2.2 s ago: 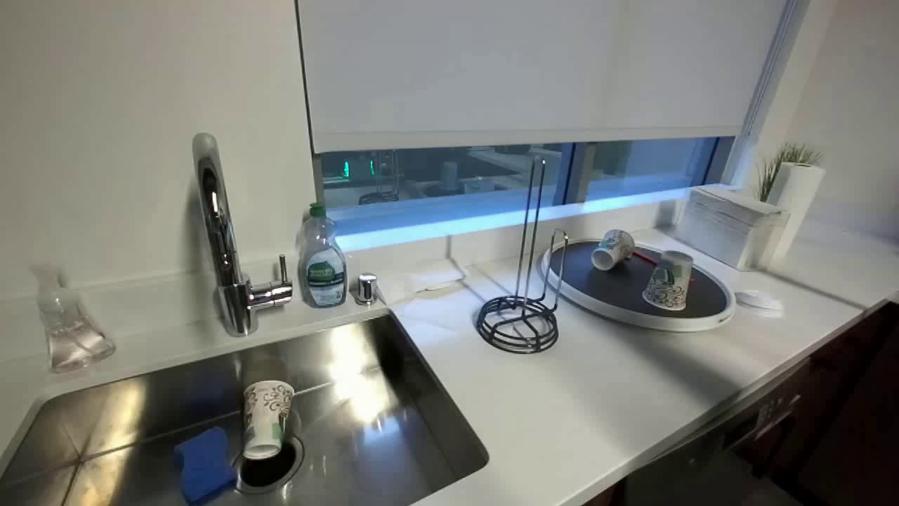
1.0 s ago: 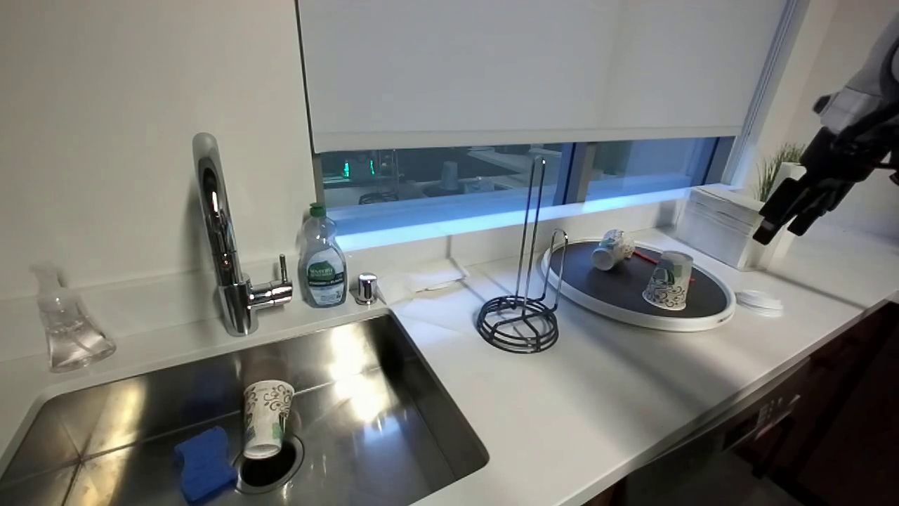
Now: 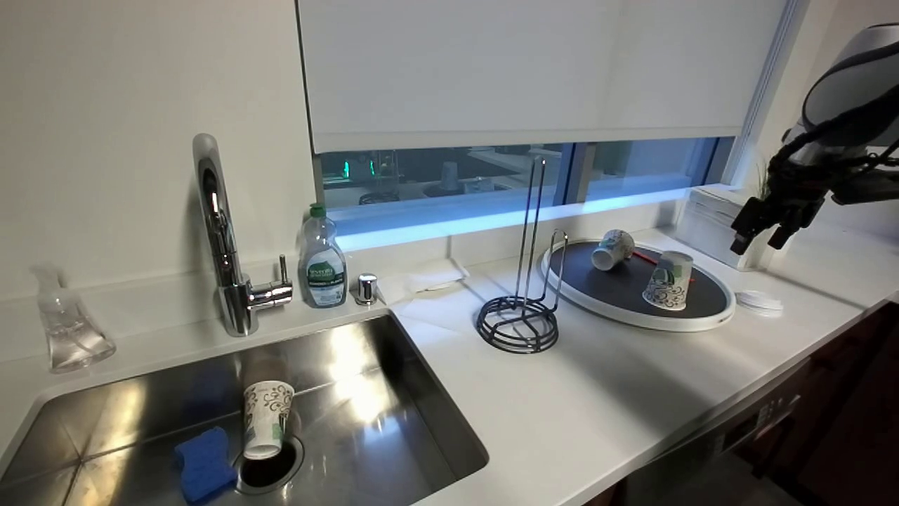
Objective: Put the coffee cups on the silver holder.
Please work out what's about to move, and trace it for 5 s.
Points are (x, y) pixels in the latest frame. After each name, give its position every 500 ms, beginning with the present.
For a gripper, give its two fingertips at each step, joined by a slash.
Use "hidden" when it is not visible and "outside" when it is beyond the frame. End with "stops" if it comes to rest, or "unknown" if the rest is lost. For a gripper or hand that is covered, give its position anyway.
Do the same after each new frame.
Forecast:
patterned paper coffee cup: (669, 281) (669, 281) (669, 281) (669, 280) (669, 276) (663, 265) (650, 240) (633, 216) (611, 206) (591, 204) (573, 209)
gripper: (772, 247)/(738, 253) (736, 253)/(704, 257) (715, 251)/(684, 256) (705, 258)/(676, 262) (694, 262)/(677, 264) (689, 250)/(673, 254) (679, 220)/(669, 226) (665, 195)/(661, 201) (643, 182)/(641, 188) (623, 181)/(622, 188) (601, 186)/(598, 195)

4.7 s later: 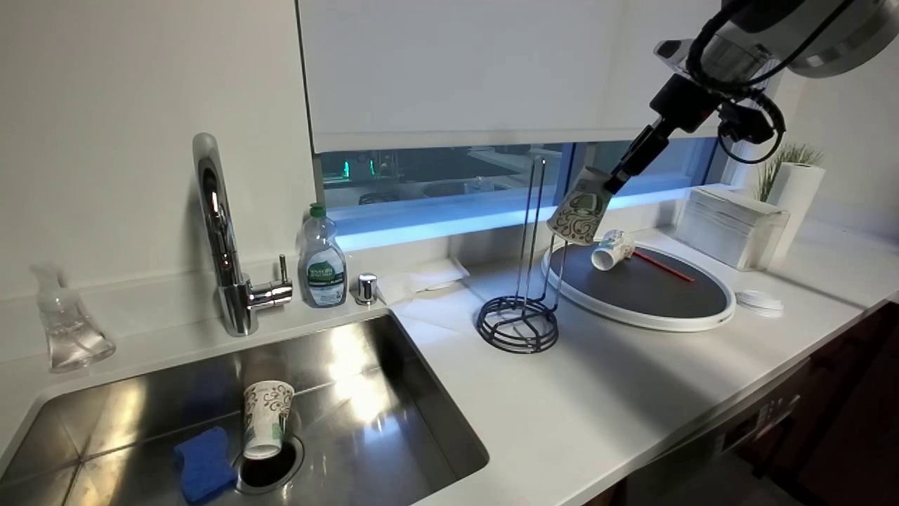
patterned paper coffee cup: (582, 207) (566, 212) (562, 226) (560, 238) (558, 250) stops
gripper: (611, 184)/(610, 191) (595, 189)/(591, 198) (588, 196)/(582, 207) (598, 191)/(587, 204) (649, 188)/(625, 196) (650, 214)/(616, 216) (644, 217)/(609, 217) (637, 233)/(601, 232) (628, 240)/(593, 237) stops

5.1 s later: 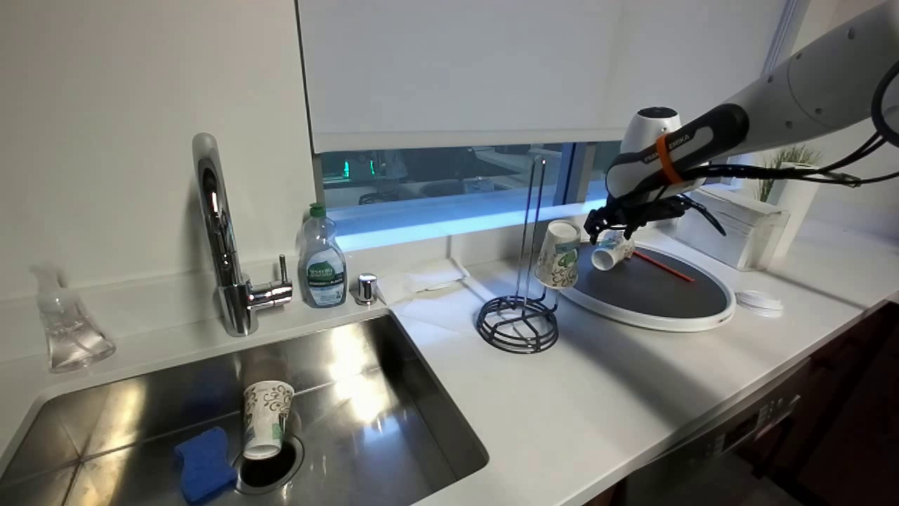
gripper: (626, 237)/(595, 242) (627, 232)/(600, 244) (623, 233)/(600, 250) (618, 237)/(598, 255) (611, 236)/(594, 253) (610, 238)/(596, 253) (606, 240)/(600, 247) (604, 238)/(602, 241) (604, 234)/(603, 236) (605, 230)/(603, 231) (615, 230)/(613, 230)

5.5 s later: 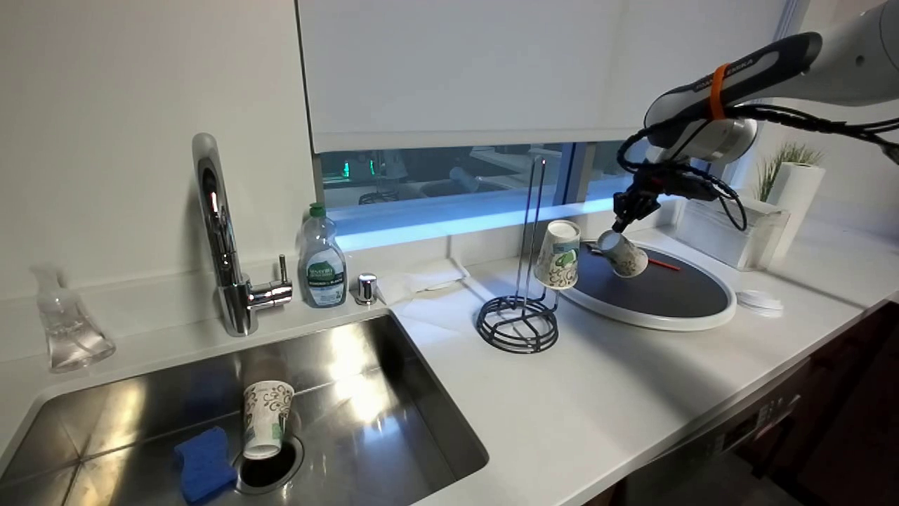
patterned paper coffee cup: (622, 254) (615, 256) (589, 266) (589, 266) (589, 266) (589, 266) (589, 266) (589, 266) (587, 265) (591, 257) (598, 240)
gripper: (619, 231)/(617, 231) (628, 230)/(626, 230) (633, 234)/(632, 233) (635, 233)/(625, 230) (624, 230)/(602, 228) (614, 232)/(592, 235) (611, 237)/(589, 243) (603, 244)/(589, 248) (602, 243)/(589, 248) (605, 238)/(592, 243) (621, 218)/(608, 223)

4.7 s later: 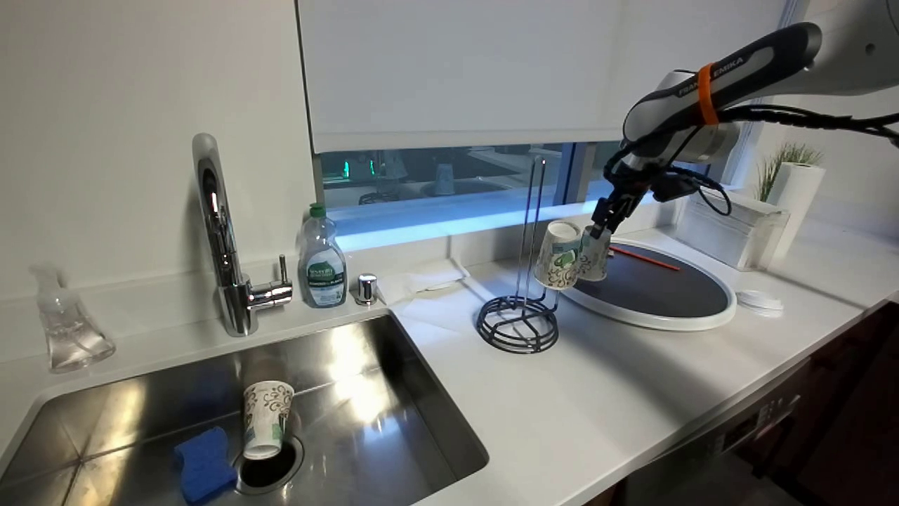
patterned paper coffee cup: (593, 253) (600, 234) (608, 215) (613, 199) (610, 195) (606, 192) (601, 190) (594, 192) (587, 193) (580, 194) (574, 194)
gripper: (609, 232)/(596, 237) (626, 210)/(614, 215) (632, 191)/(623, 197) (641, 171)/(636, 178) (652, 155)/(650, 161) (636, 152)/(635, 160) (627, 158)/(626, 166) (619, 153)/(620, 162) (606, 155)/(608, 166) (594, 164)/(599, 177) (581, 162)/(586, 177)

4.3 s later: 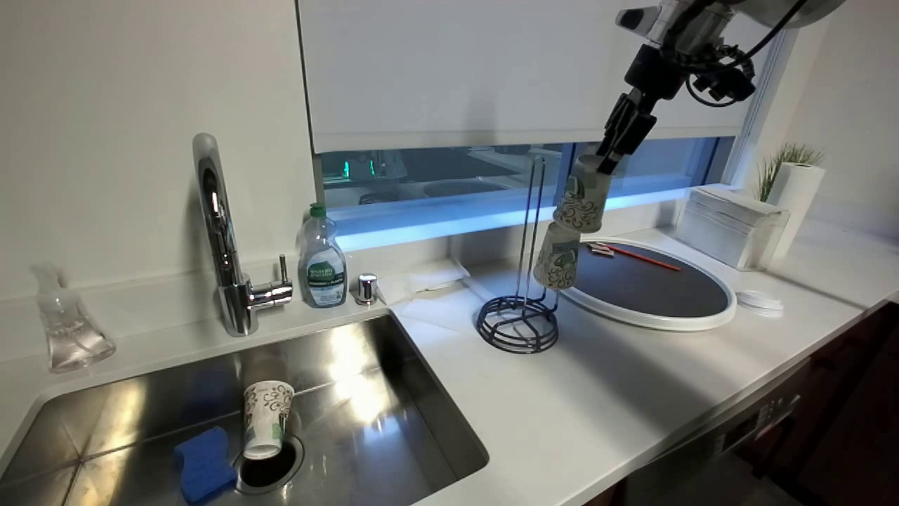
patterned paper coffee cup: (583, 194) (577, 194) (570, 194) (565, 194) (567, 193) (571, 196) (574, 203) (571, 212) (570, 223) (565, 228) (562, 232)
gripper: (601, 160)/(605, 172) (585, 163)/(590, 177) (580, 165)/(585, 180) (582, 158)/(588, 174) (585, 155)/(590, 171) (588, 161)/(595, 177) (589, 169)/(597, 184) (586, 173)/(595, 189) (581, 188)/(590, 204) (576, 194)/(585, 210) (572, 195)/(583, 214)

